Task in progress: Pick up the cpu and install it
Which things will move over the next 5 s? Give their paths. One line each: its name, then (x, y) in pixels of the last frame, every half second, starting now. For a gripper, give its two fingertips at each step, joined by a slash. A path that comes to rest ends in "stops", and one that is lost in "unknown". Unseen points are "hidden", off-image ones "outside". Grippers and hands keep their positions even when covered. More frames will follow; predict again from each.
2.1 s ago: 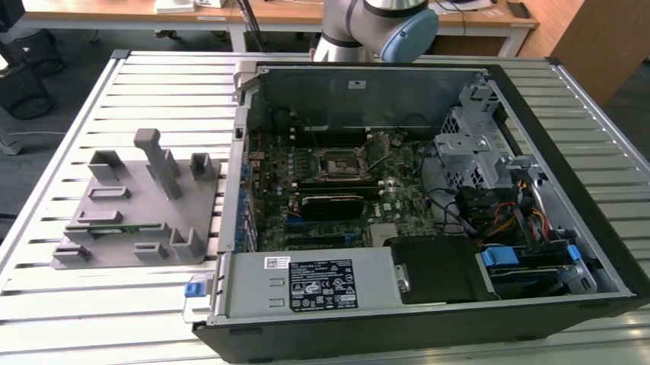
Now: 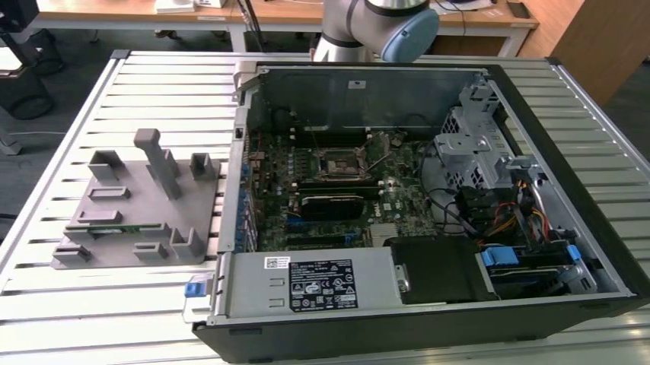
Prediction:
square silver CPU: (2, 61) (5, 61) (7, 61) (10, 62) (12, 62) (15, 62) (17, 62) (19, 62) (22, 62) (24, 62) (28, 62)
gripper: (38, 72)/outside (41, 72)/outside (43, 72)/outside (46, 72)/(2, 71) (48, 72)/(4, 71) (50, 72)/(7, 71) (52, 72)/(9, 71) (55, 72)/(11, 71) (57, 72)/(13, 71) (60, 72)/(16, 71) (63, 72)/(20, 71)

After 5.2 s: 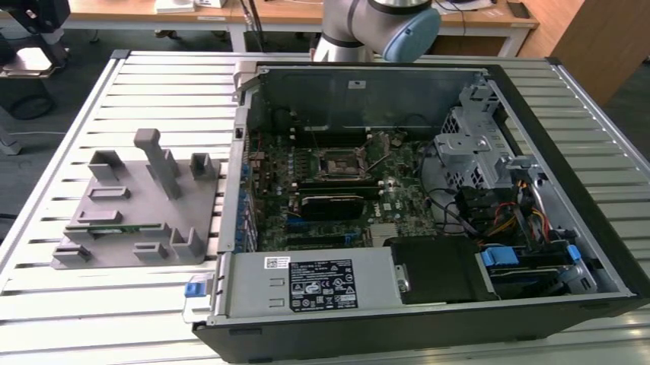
square silver CPU: (29, 62) (45, 62) (65, 63) (91, 68) (118, 74) (141, 76) (160, 77) (175, 78) (191, 78) (206, 79) (223, 79)
gripper: (66, 72)/(22, 71) (77, 72)/(33, 71) (99, 73)/(56, 72) (123, 77)/(81, 76) (148, 83)/(107, 83) (169, 85)/(129, 85) (190, 86)/(150, 85) (206, 86)/(167, 85) (211, 86)/(172, 86) (227, 87)/(189, 86) (247, 87)/(209, 86)

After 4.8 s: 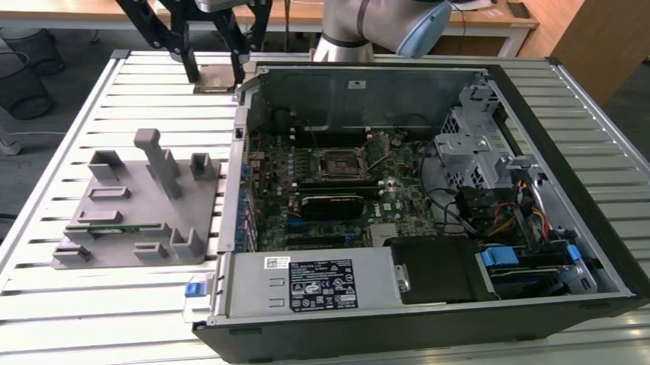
square silver CPU: (215, 79) (236, 79) (256, 79) (276, 79) (297, 79) (314, 77) (329, 75) (343, 73) (353, 73) (361, 73) (361, 73)
gripper: (239, 87)/(201, 86) (259, 87)/(221, 86) (279, 87)/(241, 87) (298, 87)/(260, 87) (317, 87)/(280, 87) (333, 85)/(297, 85) (346, 82)/(310, 81) (359, 80)/(324, 79) (373, 79)/(339, 79) stops

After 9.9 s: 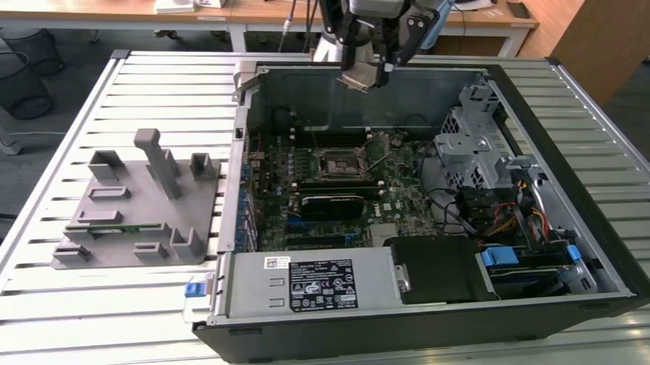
gripper: (377, 90)/(349, 76) (377, 91)/(351, 76) (376, 93)/(352, 77) (376, 95)/(353, 77) (375, 96)/(354, 78) (374, 98)/(356, 79) (373, 99)/(357, 79) (372, 101)/(358, 80) (371, 102)/(359, 81) stops

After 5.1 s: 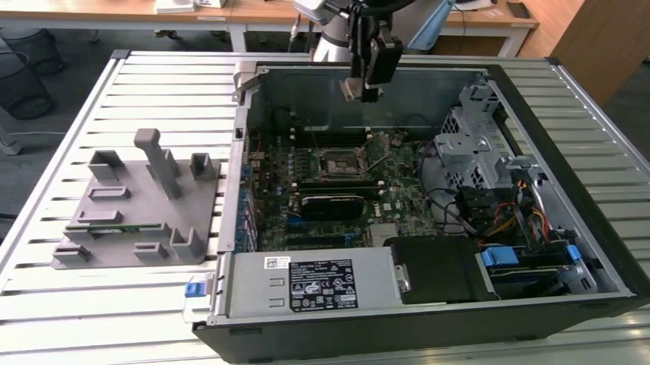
square silver CPU: (359, 87) (357, 89) (356, 91) (355, 95) (354, 99) (353, 103) (352, 107) (352, 111) (350, 113) (348, 116) (347, 121)
gripper: (366, 106)/(358, 85) (364, 110)/(358, 89) (362, 108)/(356, 88) (361, 113)/(355, 93) (360, 115)/(354, 96) (358, 119)/(353, 100) (357, 124)/(352, 105) (357, 128)/(352, 109) (356, 129)/(351, 110) (353, 132)/(349, 112) (352, 135)/(348, 116)

